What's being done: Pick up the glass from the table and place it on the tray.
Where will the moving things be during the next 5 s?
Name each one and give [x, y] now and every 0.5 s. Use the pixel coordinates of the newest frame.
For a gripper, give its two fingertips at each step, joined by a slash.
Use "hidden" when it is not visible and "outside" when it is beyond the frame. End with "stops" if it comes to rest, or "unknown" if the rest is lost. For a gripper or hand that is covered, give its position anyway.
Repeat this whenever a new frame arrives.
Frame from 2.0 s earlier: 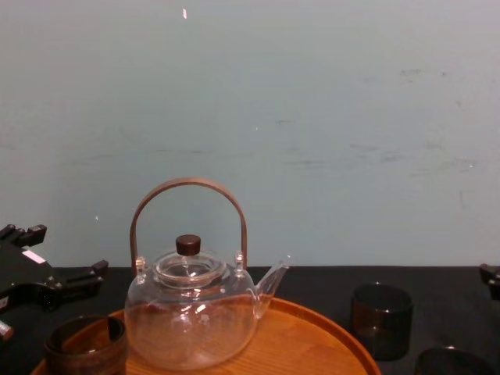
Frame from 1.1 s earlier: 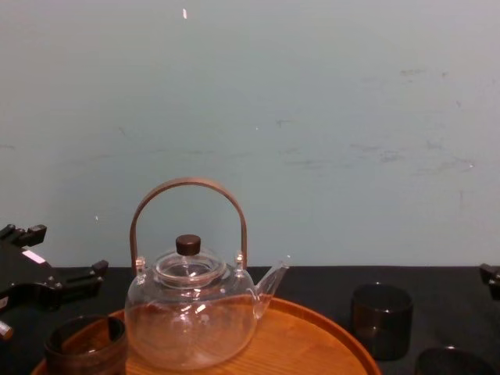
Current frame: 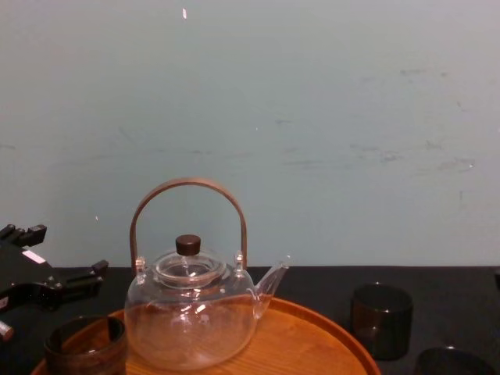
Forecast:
right gripper: [498, 278]/[498, 250] outside outside outside outside outside outside [478, 373]/[495, 363] [456, 373]/[479, 363] [442, 373]/[466, 361] [441, 373]/[464, 361]

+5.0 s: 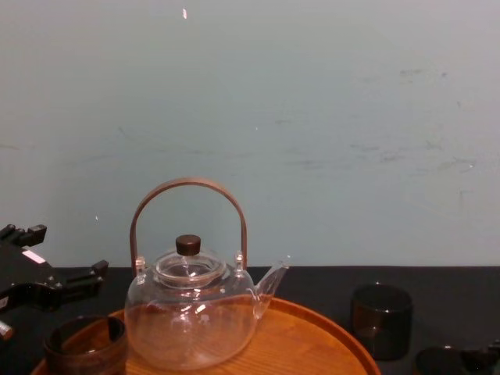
dark tinted glass: [451, 373] [451, 373] [433, 350] [414, 326] [368, 326] [317, 350] [294, 370] [292, 373] [295, 373] [294, 373] [291, 373]
right gripper: [441, 373]/[464, 361] [441, 373]/[463, 361] [418, 350]/[445, 325] [394, 325]/[426, 289] [347, 331]/[381, 286] [293, 362]/[327, 312] [268, 373]/[302, 338] [267, 373]/[300, 358] [270, 373]/[303, 367] [273, 373]/[305, 370] [277, 373]/[309, 370]

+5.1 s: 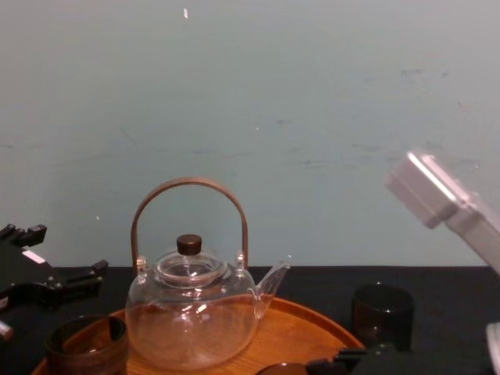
right gripper: [277, 373]/[309, 370] [340, 373]/[367, 373] [417, 370]/[449, 324] [420, 346]/[459, 313] [422, 321]/[470, 301] [403, 321]/[452, 300] [388, 319]/[437, 296] [372, 316]/[421, 293] [363, 312]/[413, 291] [357, 310]/[407, 289] [355, 309]/[404, 290]

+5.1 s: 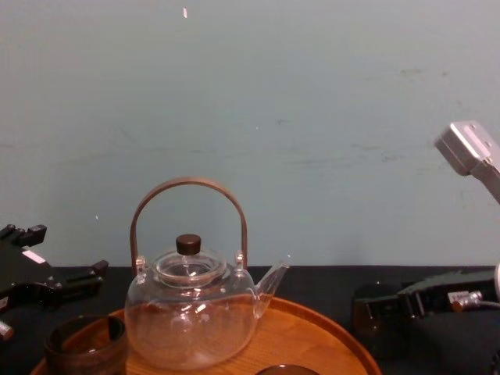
dark tinted glass: [381, 321] [383, 320] [387, 307] [367, 305] [342, 306] [316, 307] [314, 326] [316, 340] [318, 344] stops
right gripper: [355, 309]/[403, 290] [357, 309]/[398, 291] [364, 296]/[406, 276] [345, 295]/[387, 272] [320, 297]/[362, 270] [296, 299]/[337, 268] [294, 318]/[334, 287] [297, 335]/[335, 303] [298, 340]/[337, 308] [300, 341]/[341, 307] [302, 341]/[345, 305]

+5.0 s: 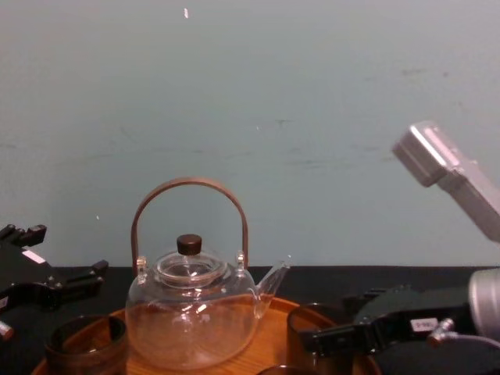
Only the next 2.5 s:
right gripper: [302, 341]/[345, 305] [346, 333]/[390, 295] [426, 293]/[469, 259] [466, 264]/[498, 233] [455, 266]/[498, 237] [456, 266]/[498, 237]

